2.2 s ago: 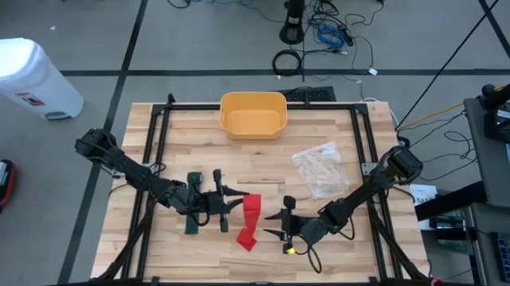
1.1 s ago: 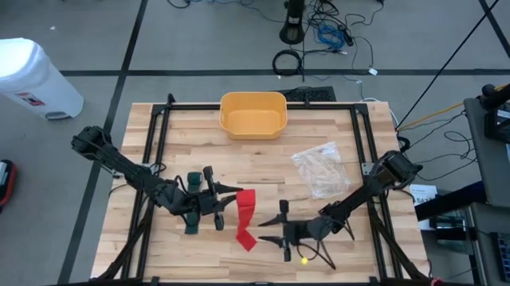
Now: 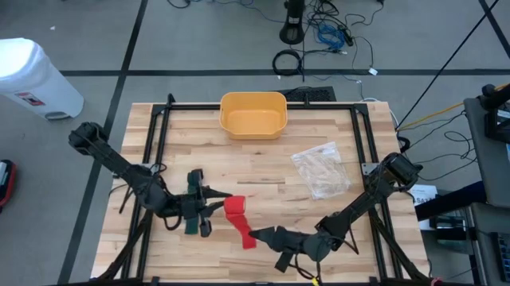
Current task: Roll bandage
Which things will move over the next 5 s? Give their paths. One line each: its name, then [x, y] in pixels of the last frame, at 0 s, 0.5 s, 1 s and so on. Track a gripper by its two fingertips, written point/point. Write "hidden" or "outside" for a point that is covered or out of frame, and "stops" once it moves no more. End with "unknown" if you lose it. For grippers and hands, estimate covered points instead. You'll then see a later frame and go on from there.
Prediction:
robot's left gripper: [232, 196]/[233, 200] [231, 195]/[231, 199] [231, 194]/[232, 198] [231, 194]/[232, 198] [231, 194]/[232, 198] [231, 194]/[232, 198] [231, 192]/[232, 196] [234, 189]/[235, 192] [234, 191]/[235, 194] [236, 200]/[236, 204] [236, 206]/[236, 209]
robot's right gripper: [250, 234]/[248, 232] [243, 214]/[239, 221] [247, 221]/[243, 230] [247, 210]/[240, 220] [241, 216]/[237, 225] [240, 218]/[238, 222] [238, 222]/[238, 222] [240, 223]/[240, 223] [241, 219]/[241, 219] [237, 209]/[237, 209] [229, 193]/[229, 193]

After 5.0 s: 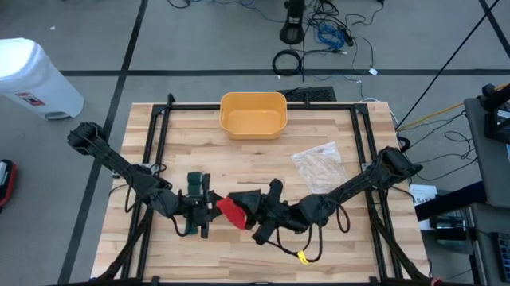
red bandage: [232, 212] [233, 228] [235, 235] [238, 226] [238, 225] [237, 225] [236, 225] [236, 225] stops
robot's right gripper: [229, 193]/[229, 193] [229, 173]/[229, 173] [234, 154]/[234, 154] [244, 187]/[244, 187] [253, 242]/[253, 242] [247, 249]/[247, 248] [245, 233]/[245, 226] [240, 238]/[241, 228] [238, 238]/[239, 229] [248, 228]/[247, 223] [246, 215]/[241, 217]

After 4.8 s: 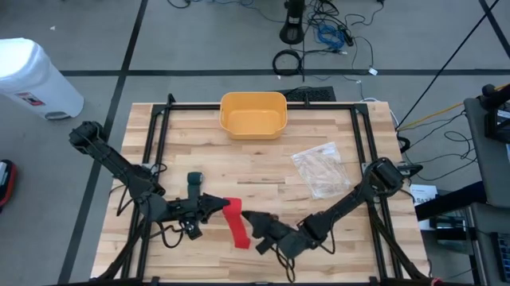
red bandage: [235, 221] [236, 220] [236, 218] [236, 216] [237, 214] [237, 214] [237, 214] [236, 214] [234, 211] [231, 207] [229, 207]
robot's left gripper: [230, 203]/[230, 204] [230, 201]/[230, 202] [230, 201]/[230, 202] [232, 195]/[233, 196] [232, 194]/[233, 195] [232, 194]/[233, 195] [232, 194]/[233, 195] [232, 194]/[233, 195] [232, 194]/[233, 196] [230, 186]/[231, 188] [225, 196]/[226, 198]
robot's right gripper: [246, 212]/[242, 212] [247, 226]/[244, 230] [245, 217]/[241, 222] [240, 210]/[235, 215] [244, 209]/[239, 214] [237, 209]/[232, 214] [234, 215]/[231, 219] [234, 222]/[234, 222] [230, 226]/[230, 226] [227, 210]/[227, 210] [229, 204]/[229, 204]

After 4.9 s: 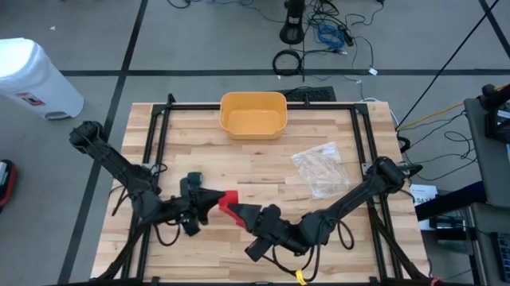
red bandage: [229, 206] [229, 212] [229, 211] [230, 206] [232, 200] [233, 210] [234, 223] [235, 233] [237, 230] stops
robot's left gripper: [225, 194]/[226, 196] [226, 203]/[226, 205] [227, 209]/[227, 211] [227, 214]/[227, 215] [227, 214]/[228, 216] [227, 218]/[227, 220] [227, 222]/[227, 223] [227, 223]/[227, 225] [228, 218]/[228, 219] [227, 216]/[228, 216] [222, 223]/[223, 222]
robot's right gripper: [228, 205]/[228, 205] [226, 201]/[226, 201] [225, 189]/[225, 189] [227, 174]/[227, 174] [229, 160]/[229, 160] [229, 143]/[229, 143] [226, 137]/[226, 137] [233, 150]/[234, 148] [259, 214]/[259, 211] [256, 217]/[256, 215] [242, 224]/[243, 214]

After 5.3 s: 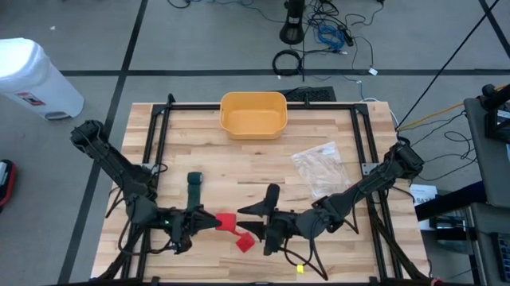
robot's left gripper: [221, 225]/[222, 224] [220, 226]/[221, 224] [220, 225]/[221, 223] [220, 223]/[220, 222] [220, 221]/[221, 220] [220, 221]/[221, 220] [220, 223]/[221, 222] [220, 224]/[221, 223] [217, 224]/[219, 225] [208, 224]/[212, 228] [211, 249]/[212, 250]
robot's right gripper: [237, 222]/[238, 211] [233, 222]/[233, 211] [233, 226]/[232, 215] [232, 223]/[232, 211] [230, 221]/[229, 209] [230, 215]/[230, 210] [230, 215]/[230, 211] [229, 217]/[229, 215] [229, 217]/[229, 216] stops

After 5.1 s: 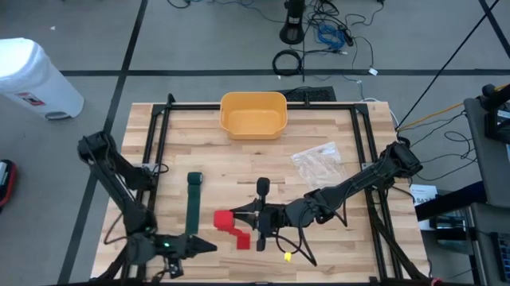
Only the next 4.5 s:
red bandage: [230, 226] [230, 224] [230, 222] [232, 220] [232, 219] [232, 219] stops
robot's left gripper: [216, 250]/[216, 250] [229, 242]/[229, 240] [229, 236]/[227, 232] [234, 227]/[231, 223] [232, 227]/[230, 223] [236, 221]/[233, 217] [237, 222]/[235, 219] [238, 221]/[237, 219] [240, 227]/[239, 226] [241, 221]/[240, 220]
robot's right gripper: [230, 213]/[230, 212] [229, 210]/[229, 209] [229, 204]/[229, 203] [230, 205]/[230, 203] [231, 201]/[231, 200] [231, 201]/[231, 199] stops

